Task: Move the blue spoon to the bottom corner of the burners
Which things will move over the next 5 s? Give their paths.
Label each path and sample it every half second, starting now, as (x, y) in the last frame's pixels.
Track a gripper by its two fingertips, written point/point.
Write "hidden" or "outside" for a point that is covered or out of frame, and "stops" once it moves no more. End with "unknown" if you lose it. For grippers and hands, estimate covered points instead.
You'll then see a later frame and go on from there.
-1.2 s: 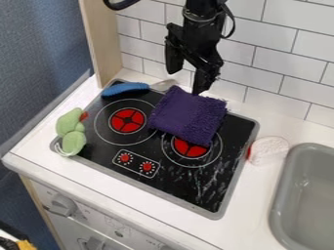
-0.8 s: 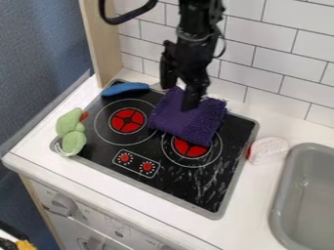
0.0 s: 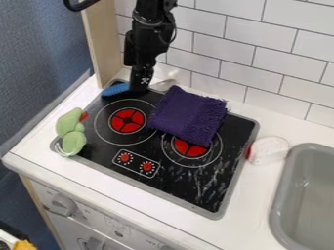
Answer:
blue-handled spoon: (138, 88) (138, 88) (138, 88) (138, 88) (125, 80) (109, 70) (86, 72) (53, 91) (37, 110) (49, 127) (69, 130)
green plush bird: (71, 132) (71, 132) (71, 132) (71, 132) (71, 132) (71, 132) (71, 132) (71, 132) (72, 135) (70, 146) (73, 151)
black robot gripper: (128, 65)/(138, 93) (115, 65)/(123, 87) (114, 75)/(122, 92) (113, 85)/(121, 98) (98, 79)/(105, 90) (81, 69)/(86, 80) (56, 71)/(60, 81) (21, 90)/(24, 101) (1, 108)/(4, 119) (18, 125)/(21, 135) (38, 128)/(40, 138)

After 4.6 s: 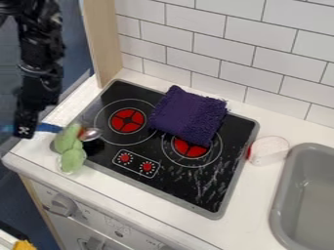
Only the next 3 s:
blue-handled spoon: (52, 130) (75, 131) (105, 135) (135, 140) (153, 139) (159, 142) (159, 143)
green plush bird: (70, 148) (76, 153) (92, 160) (108, 167) (111, 167) stops
black robot gripper: (21, 128)/(24, 138) (44, 129)/(46, 139) (75, 132)/(77, 142) (107, 135)/(107, 146) (125, 135)/(124, 145) (131, 137)/(129, 147) (130, 134)/(128, 150)

